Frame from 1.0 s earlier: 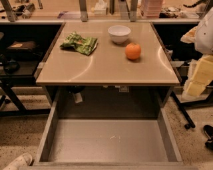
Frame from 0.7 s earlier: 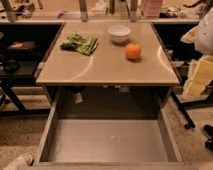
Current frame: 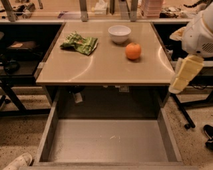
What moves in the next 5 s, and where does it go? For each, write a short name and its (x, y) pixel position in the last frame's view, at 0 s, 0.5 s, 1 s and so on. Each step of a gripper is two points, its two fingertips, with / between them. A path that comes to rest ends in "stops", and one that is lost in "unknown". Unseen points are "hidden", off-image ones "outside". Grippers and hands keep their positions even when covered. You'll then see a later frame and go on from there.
robot gripper: (172, 91)/(170, 37) (161, 83)/(161, 35) (154, 78)/(156, 34) (149, 74)/(155, 34) (145, 71)/(153, 34) (140, 67)/(151, 35) (134, 63)/(148, 37) (131, 61)/(142, 39) (128, 60)/(136, 42) (128, 56)/(133, 45) (128, 56)/(132, 45)

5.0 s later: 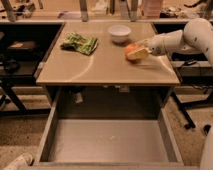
orange: (132, 52) (133, 53) (137, 57) (138, 78) (139, 98) (139, 112) (129, 118) (118, 124) (115, 125) (115, 125) (116, 122)
robot gripper: (128, 56)/(132, 45) (128, 58)/(133, 46) (133, 64)/(137, 48) (134, 86)/(137, 67) (135, 107)/(137, 87) (135, 122)/(138, 100) (126, 127)/(128, 107) (115, 133)/(117, 114) (111, 134)/(113, 115) (111, 133)/(113, 115) (113, 138)/(117, 109)

